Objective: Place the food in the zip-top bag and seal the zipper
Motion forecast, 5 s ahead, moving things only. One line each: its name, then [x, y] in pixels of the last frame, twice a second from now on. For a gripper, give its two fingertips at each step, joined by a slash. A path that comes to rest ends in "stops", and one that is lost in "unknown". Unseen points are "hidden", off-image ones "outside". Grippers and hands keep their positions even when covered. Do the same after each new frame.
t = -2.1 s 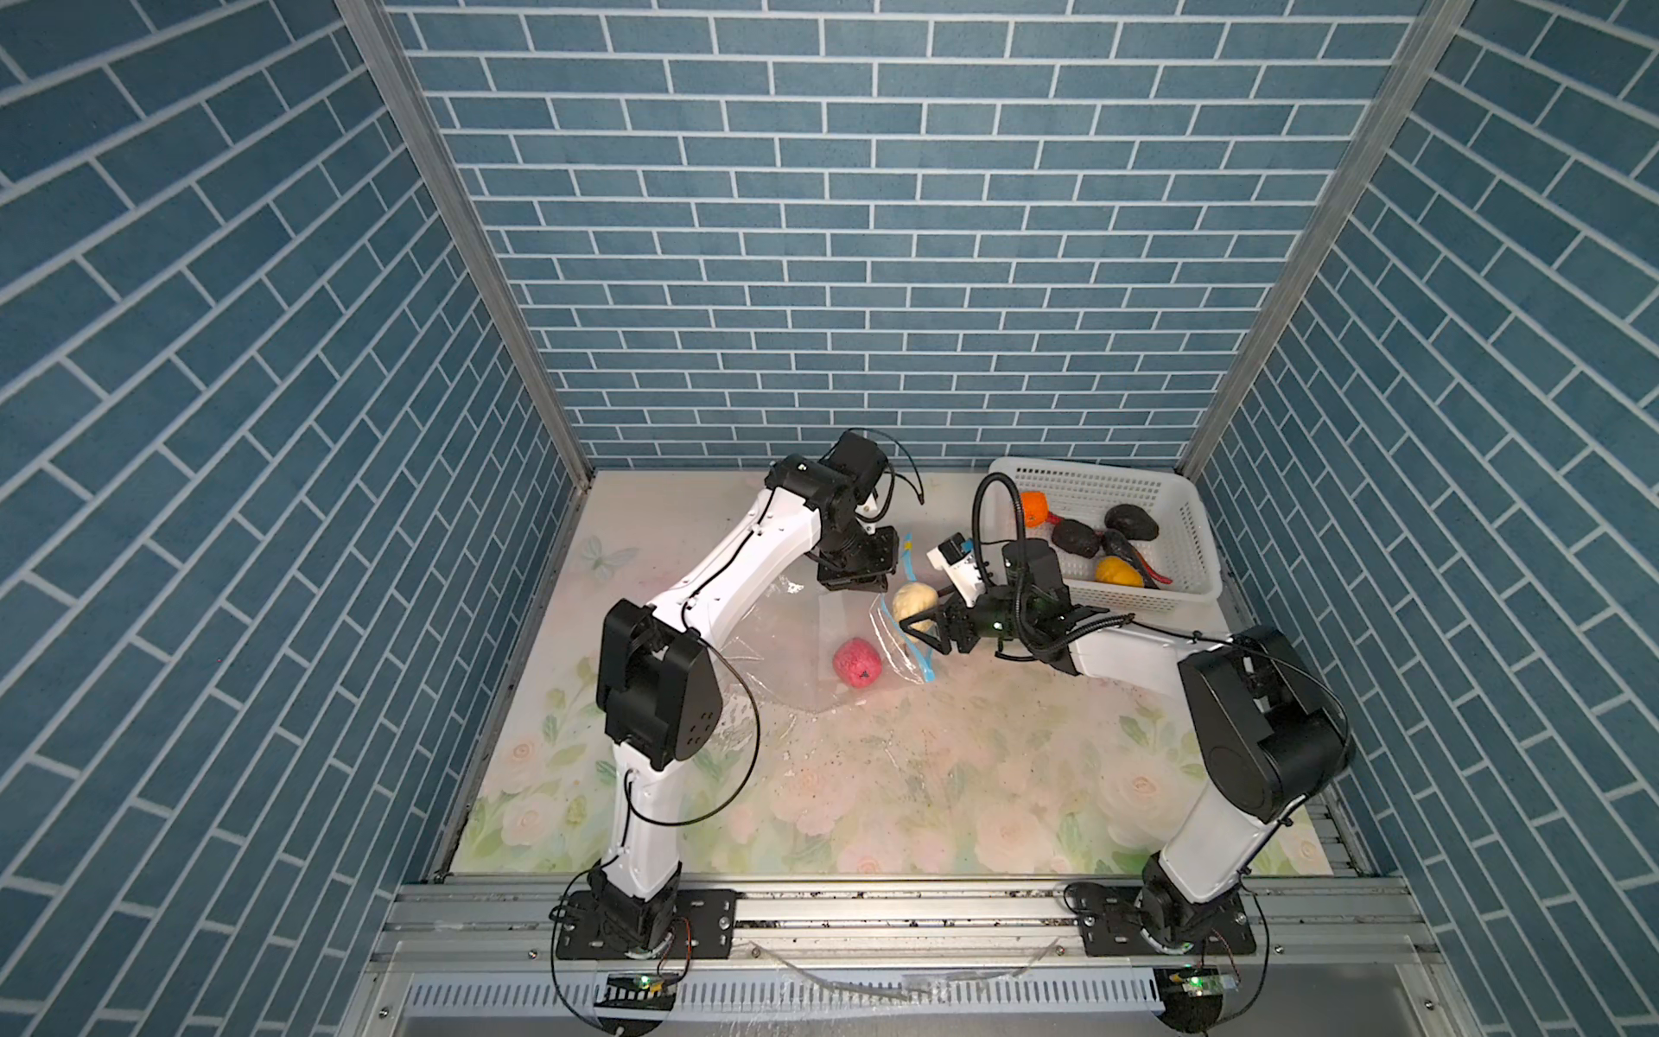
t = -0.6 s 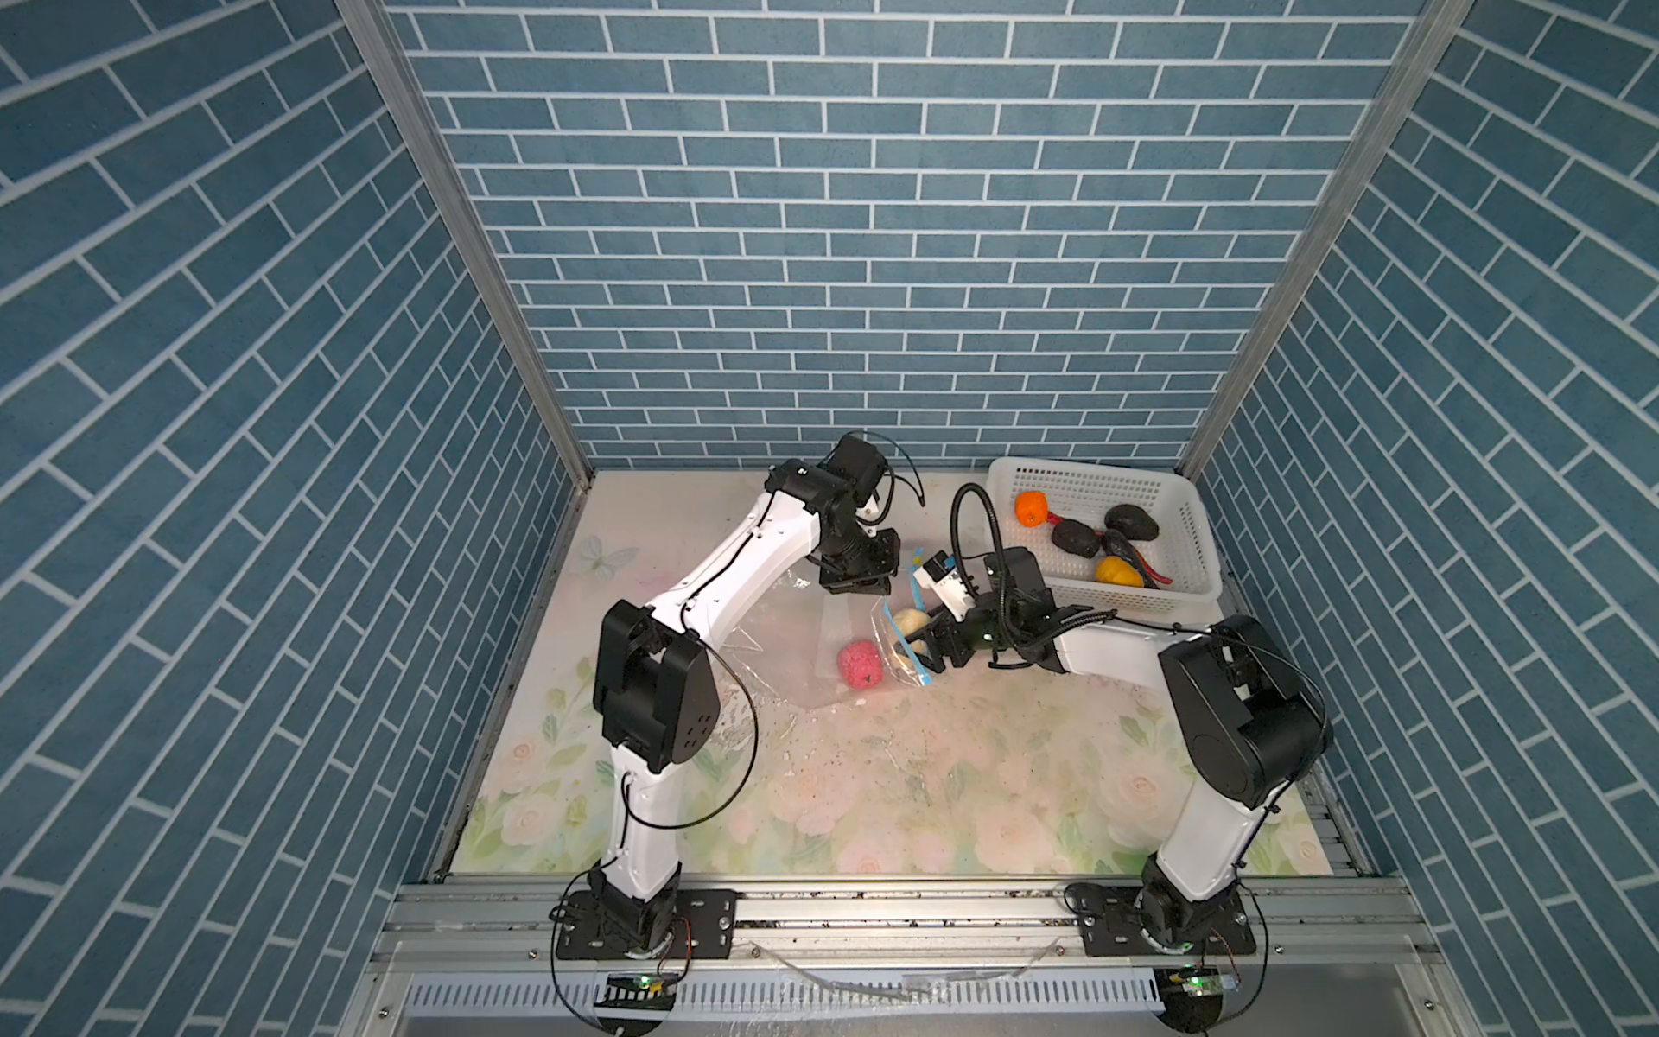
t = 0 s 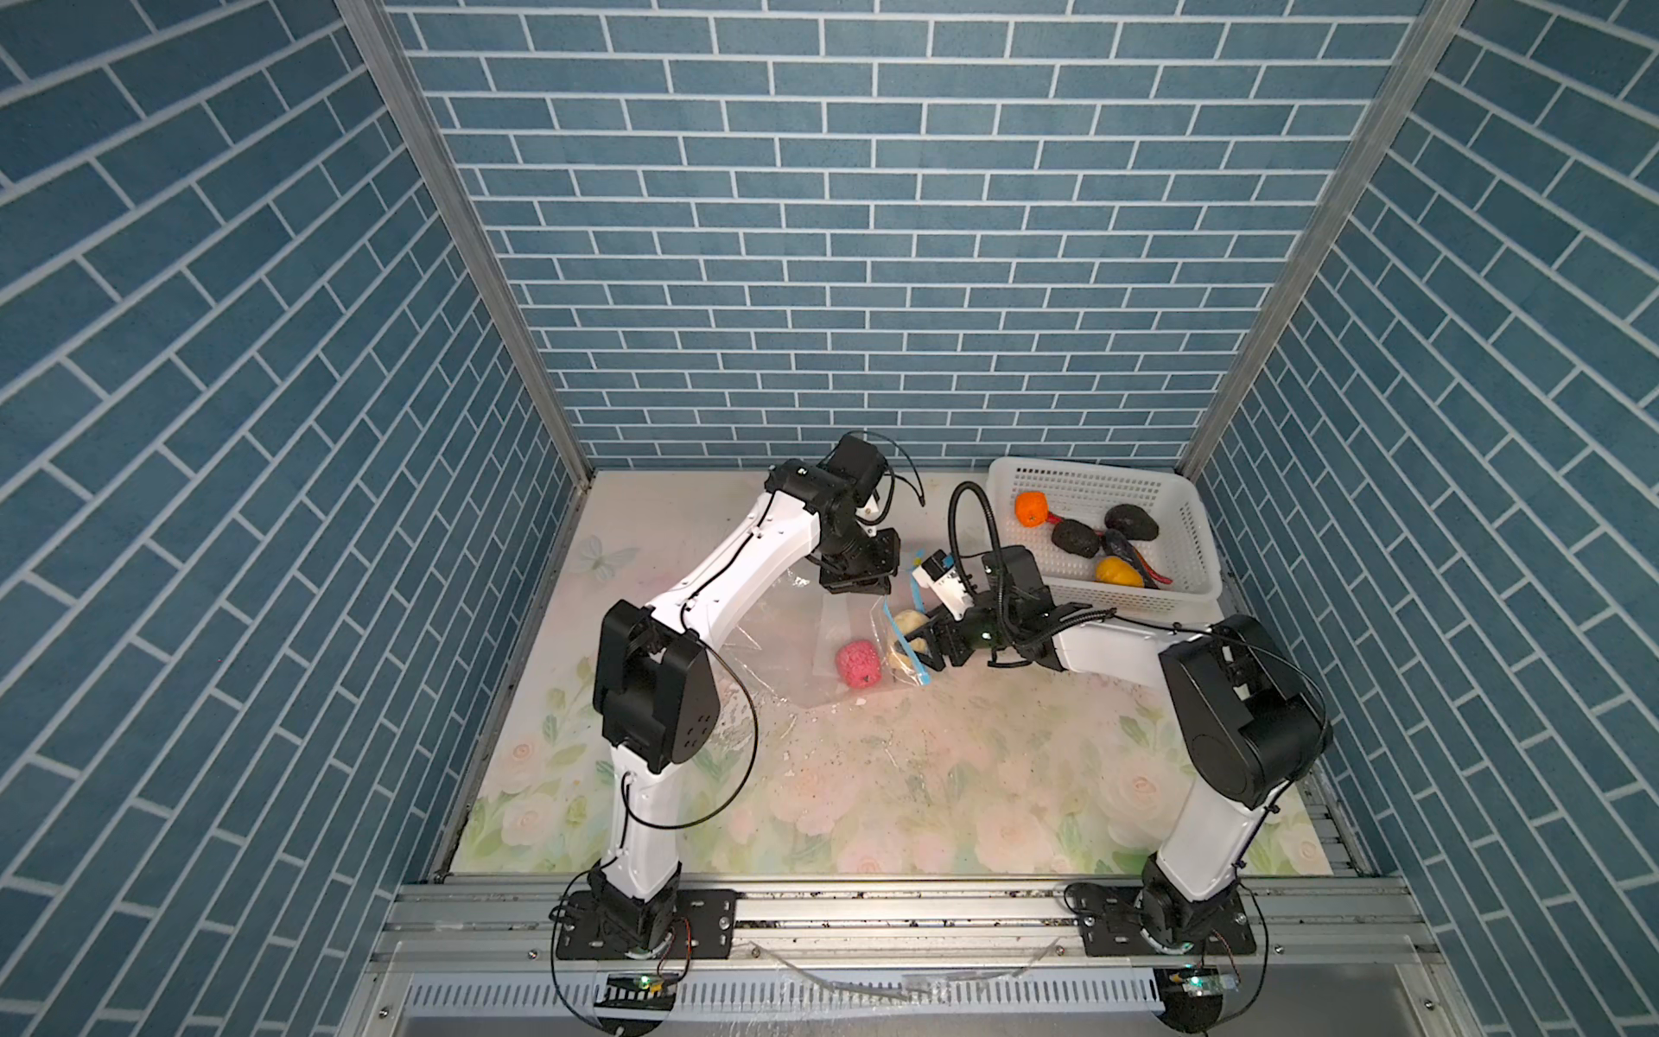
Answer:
clear zip-top bag with blue zipper: [819, 630] [814, 633] [814, 633] [818, 629] [817, 627] [817, 623] [817, 618] [817, 609] [819, 593] [819, 581] [822, 567]
pale yellow potato: [907, 630] [894, 649] [887, 658] [888, 649] [883, 650] [875, 646] [867, 639] [868, 627] [868, 616] [862, 608] [860, 598]
pink-red round fruit: [858, 664] [853, 664] [848, 664] [846, 660] [839, 658] [831, 654] [825, 647] [829, 638] [839, 626] [832, 615] [836, 607]
robot's left gripper: [888, 590]/[889, 590] [888, 593]/[889, 593] [889, 592]/[890, 592] [885, 586]/[886, 586] [880, 585]/[881, 584] [879, 580]/[879, 580] [874, 574]/[874, 574] [864, 565]/[864, 565] [851, 554]/[852, 554] [841, 539]/[842, 539] [833, 528]/[834, 528]
robot's right gripper: [896, 646]/[918, 624] [885, 648]/[909, 623] [890, 639]/[917, 617] [920, 620]/[950, 616] [922, 648]/[952, 654] [911, 632]/[922, 635] [910, 622]/[913, 624] [898, 594]/[902, 595] [895, 574]/[899, 574] [893, 558]/[896, 558] [894, 533]/[896, 533]

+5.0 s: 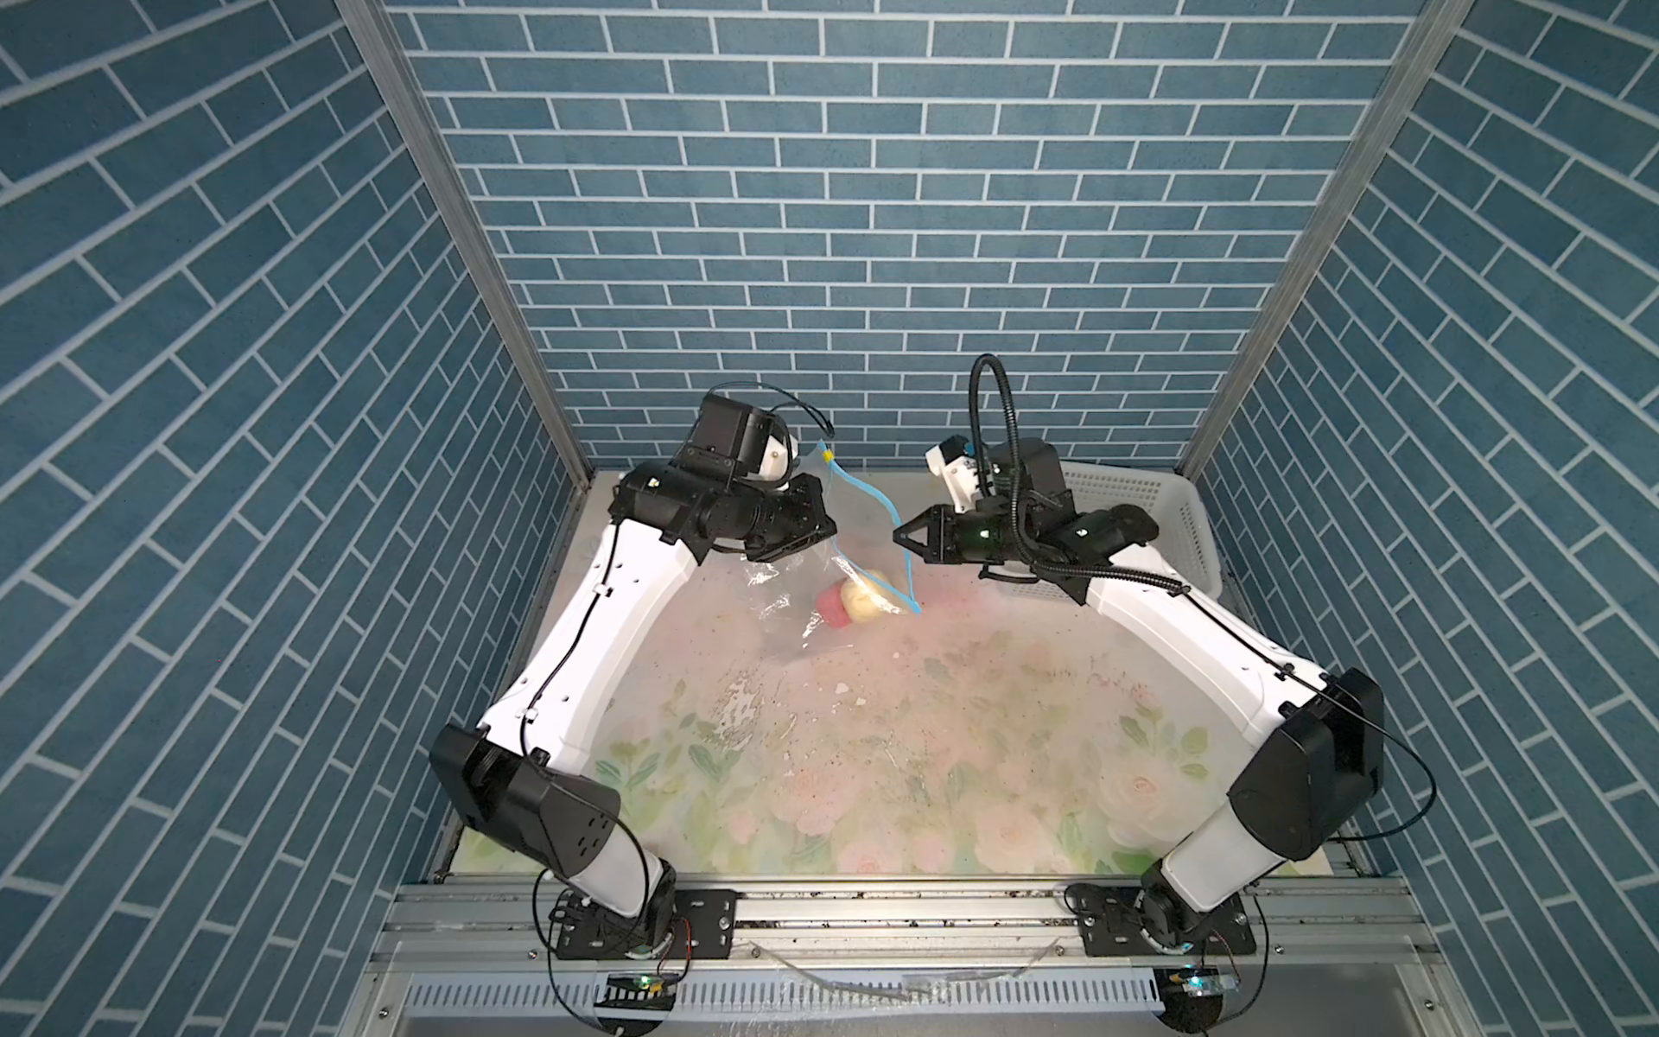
clear zip-top bag with blue zipper: [822, 568] [832, 563] [827, 555] [841, 560] [853, 565] stops
pale yellow potato: [861, 596] [850, 620] [832, 635] [839, 637] stops
pink-red round fruit: [837, 604] [824, 640] [806, 630] stops
robot's left gripper: [834, 529]/[835, 528] [842, 528]/[842, 528] [821, 522]/[821, 522] [864, 530]/[865, 529] [882, 524]/[883, 523] stops
robot's right gripper: [894, 535]/[896, 536] [887, 526]/[889, 526] [884, 524]/[888, 524] [901, 534]/[926, 534] [995, 503]/[1029, 506] [1023, 518]/[1061, 520] [1012, 503]/[1051, 501] [1014, 509]/[1048, 506] [1017, 509]/[1045, 507] [1018, 505]/[1044, 504] [1029, 504]/[1056, 506]

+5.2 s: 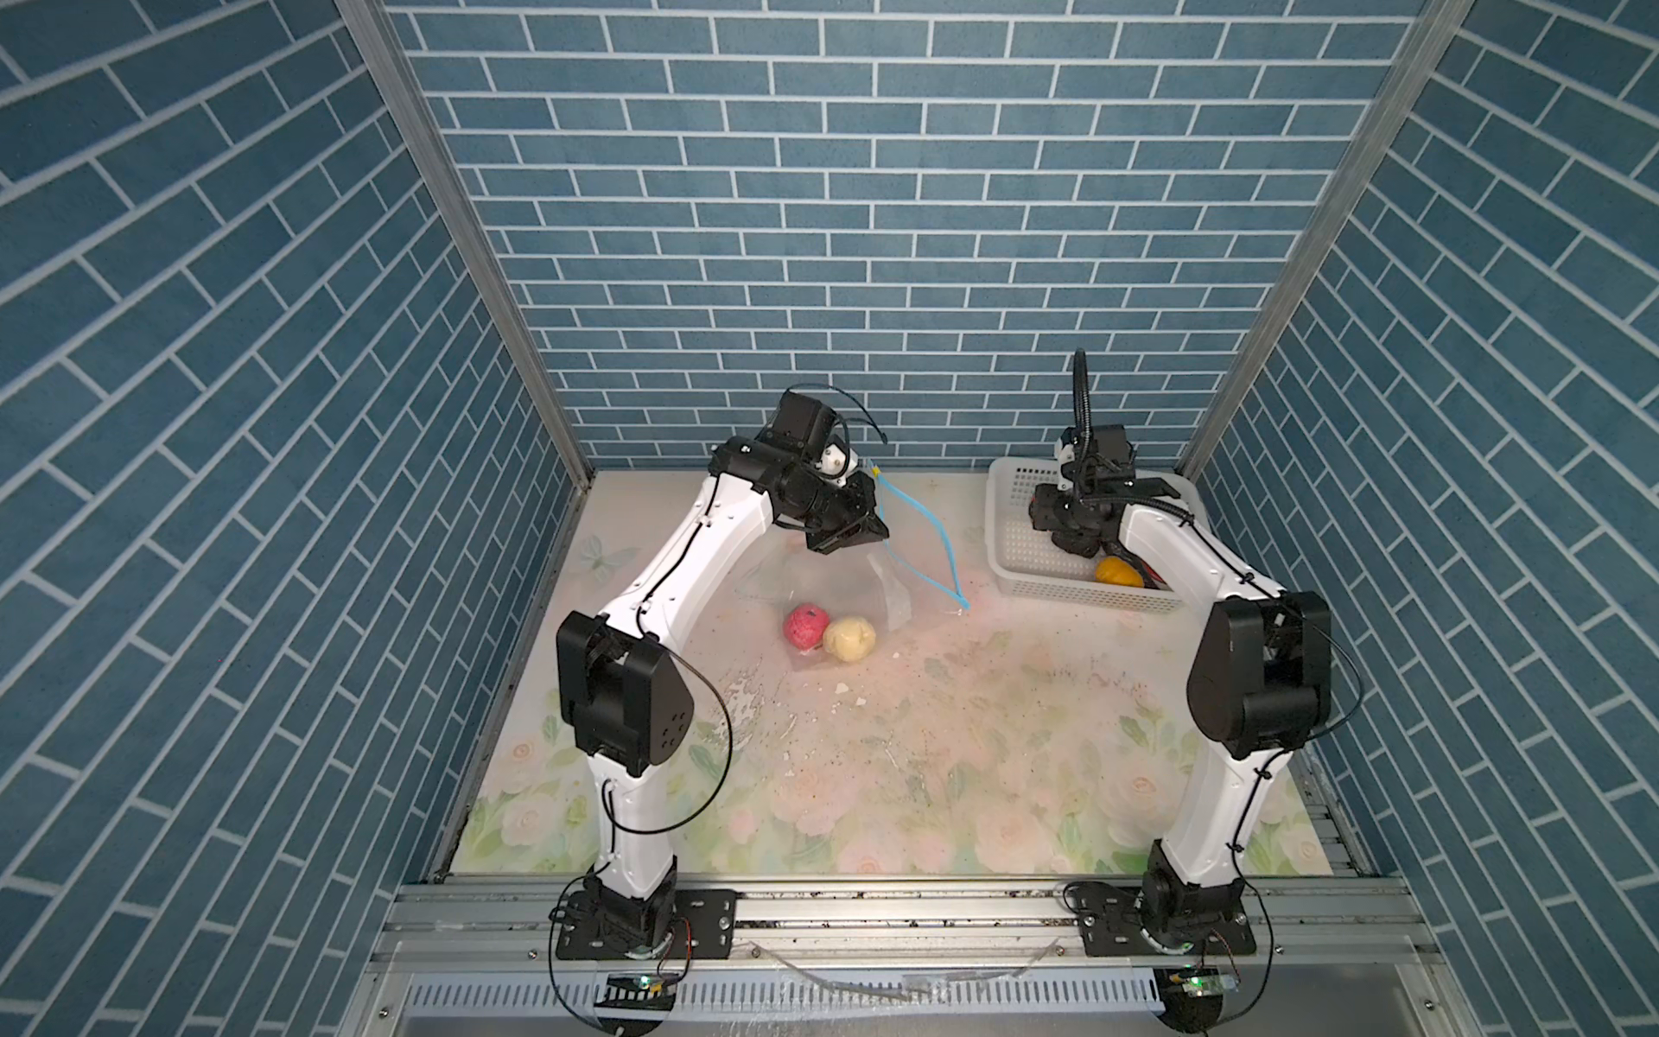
small orange: [1045, 508] [1019, 518] [977, 534] [955, 541] [935, 549] [936, 559] [938, 560] [931, 567] [883, 613] [856, 606] [831, 598]
robot's right gripper: [1030, 510]/[1058, 513] [1007, 520]/[1034, 522] [971, 535]/[996, 531] [948, 546]/[973, 537] [928, 554]/[952, 543] [929, 565]/[953, 555] [930, 568]/[956, 556] [929, 570]/[959, 556] [927, 570]/[963, 554] [961, 553]/[999, 539] [1037, 512]/[1084, 507]

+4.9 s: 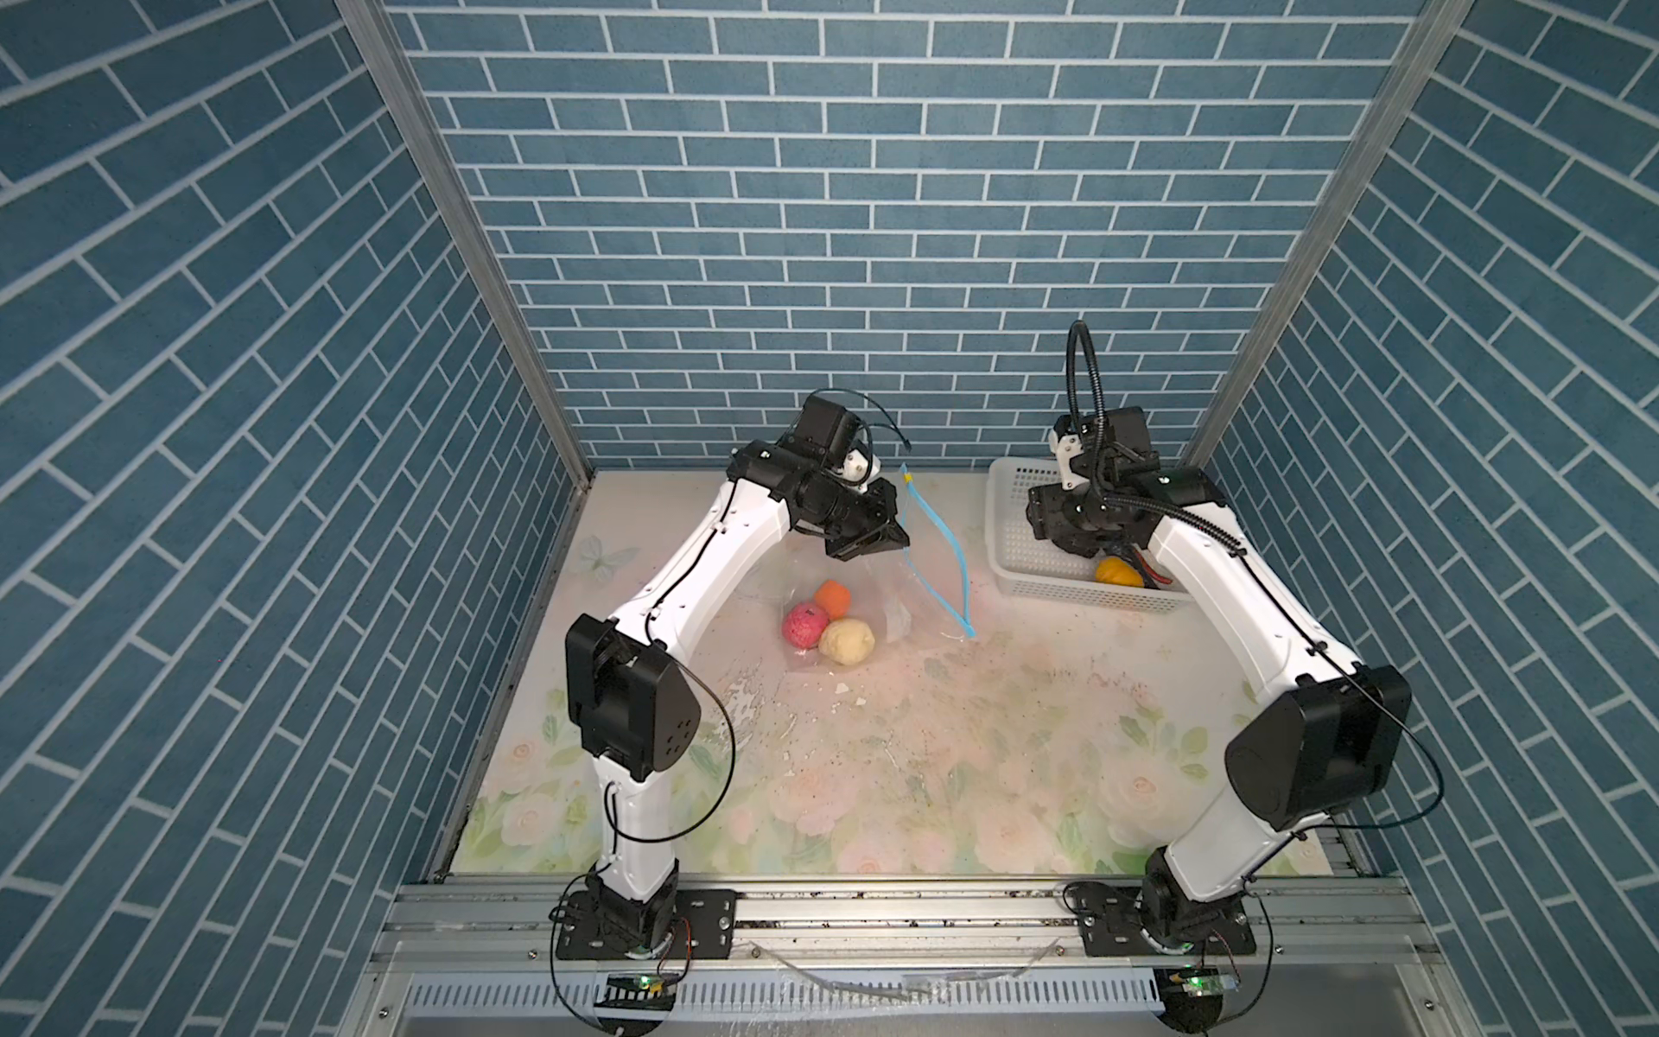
dark avocado: [1076, 537] [1076, 537] [1075, 537] [1071, 537] [1068, 537] [1064, 530] [1059, 523] [1054, 515] [1052, 511] [1052, 507] [1036, 514]
robot's right gripper: [1032, 513]/[1078, 507] [1059, 521]/[1106, 521] [1056, 523]/[1100, 525] [1047, 530]/[1095, 533] [1044, 537]/[1085, 541] [1043, 537]/[1075, 541] [1032, 526]/[1060, 534] [1030, 510]/[1051, 528] [1037, 482]/[1049, 506] [1044, 485]/[1055, 510] [1024, 499]/[1039, 521]

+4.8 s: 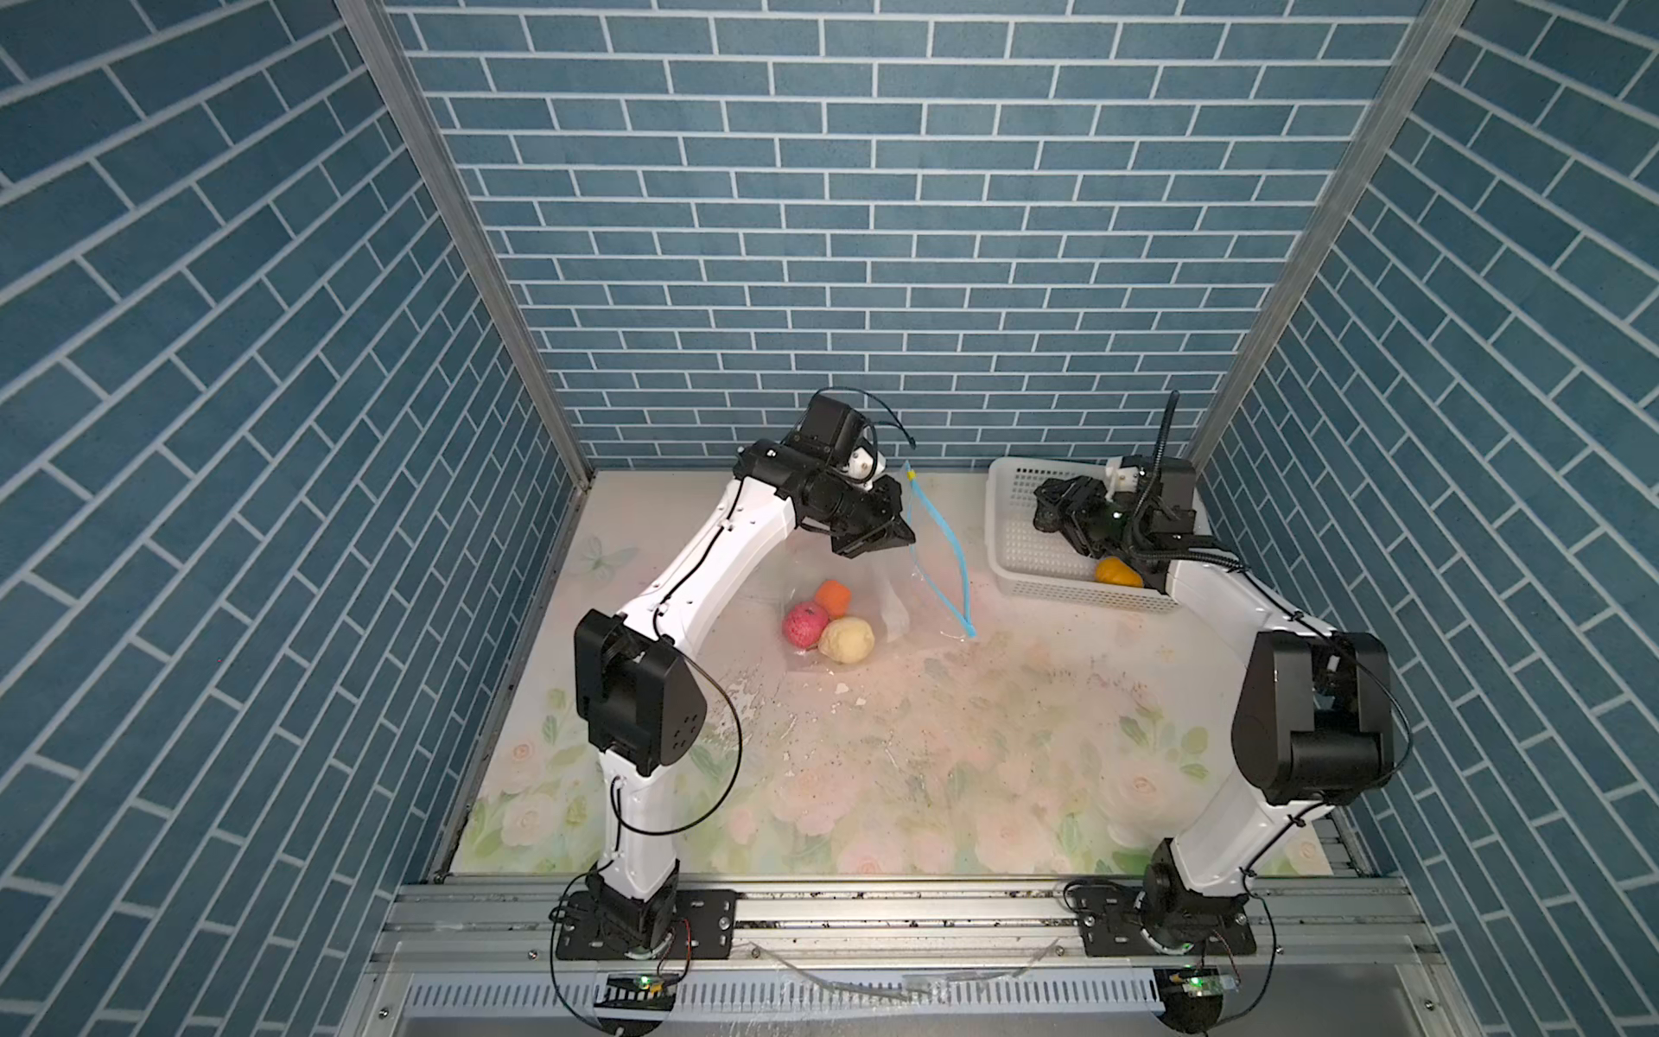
dark avocado: [1052, 506] [1011, 526] [970, 547] [959, 563] [959, 566] [959, 568] [959, 568] [916, 614] [882, 623] stops
robot's right gripper: [1036, 491]/[1049, 515] [1002, 508]/[1020, 526] [953, 544]/[975, 553] [939, 565]/[964, 571] [939, 568]/[964, 573] [940, 569]/[965, 574] [939, 570]/[965, 575] [937, 570]/[967, 574] [939, 569]/[969, 574] [959, 554]/[993, 555] [1030, 520]/[1074, 523]

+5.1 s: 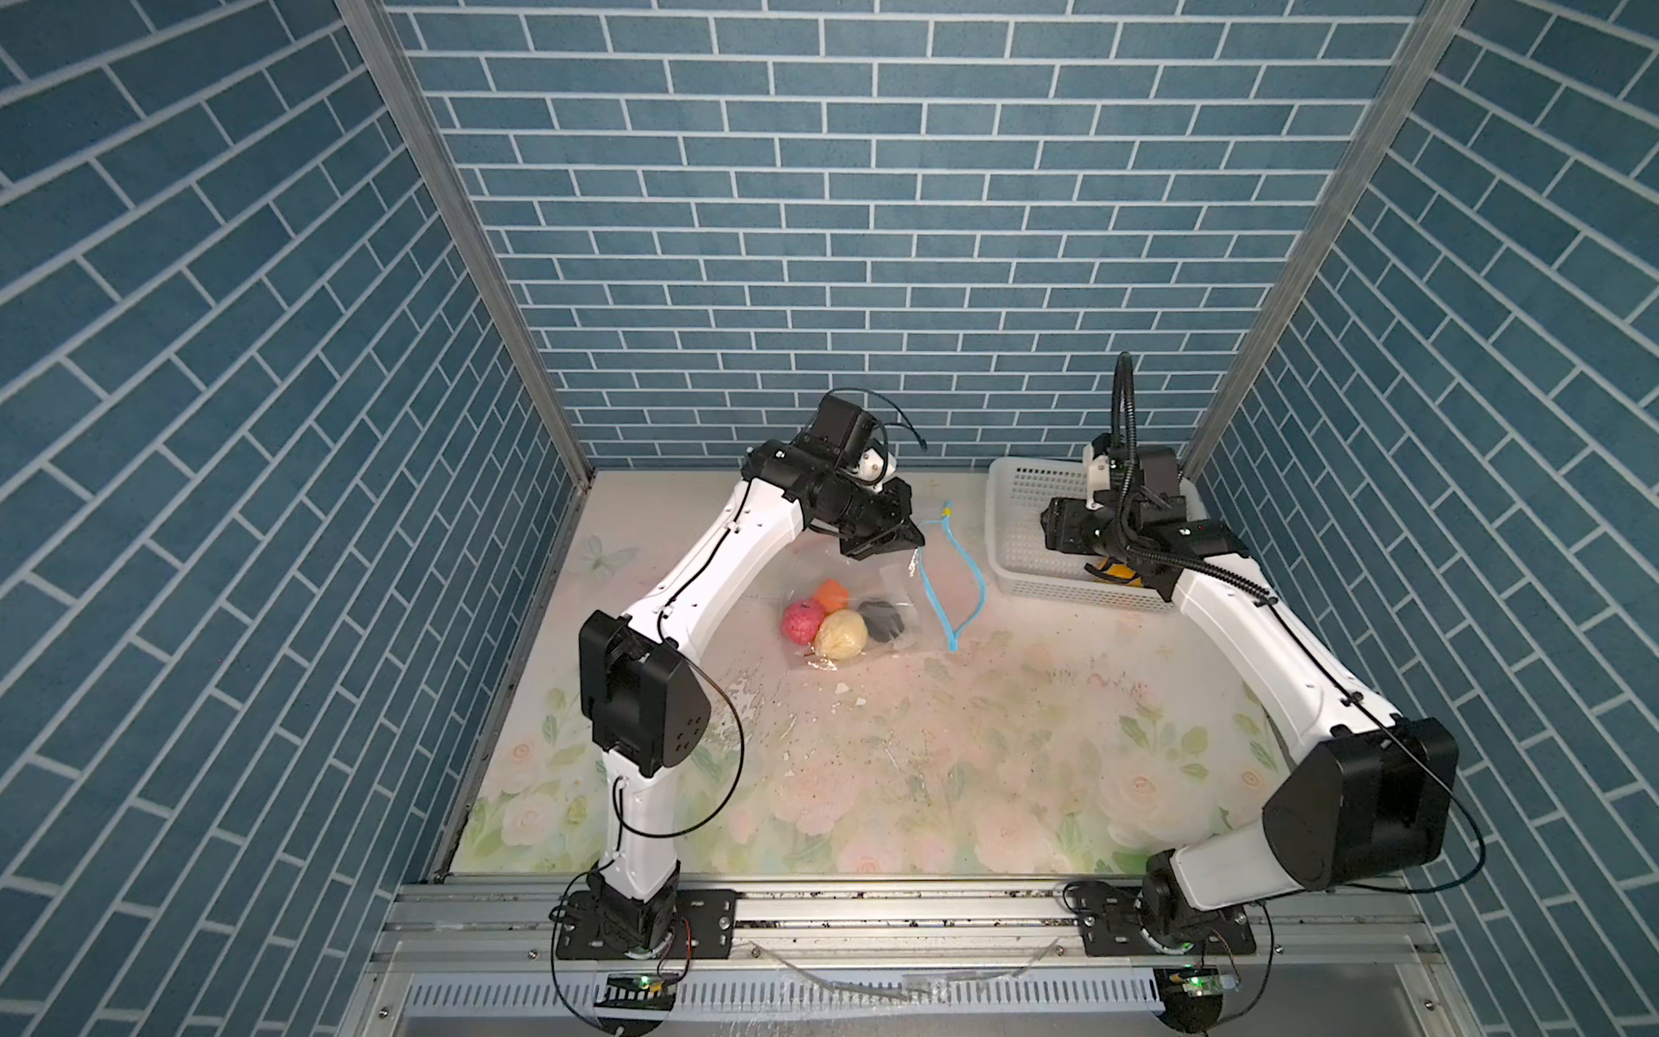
dark avocado: hidden hidden [1130, 521] [1131, 521] [1135, 521] [1133, 521] [1131, 521] [1129, 518] [1115, 513] [1098, 509] [1088, 503]
robot's right gripper: [1044, 518]/[1088, 522] [1075, 503]/[1122, 504] [1101, 510]/[1146, 514] [1102, 520]/[1149, 524] [1105, 528]/[1152, 531] [1109, 521]/[1158, 520] [1111, 528]/[1159, 518] [1108, 522]/[1148, 515] [1088, 512]/[1124, 511] [1072, 509]/[1105, 513] [1061, 501]/[1089, 514]

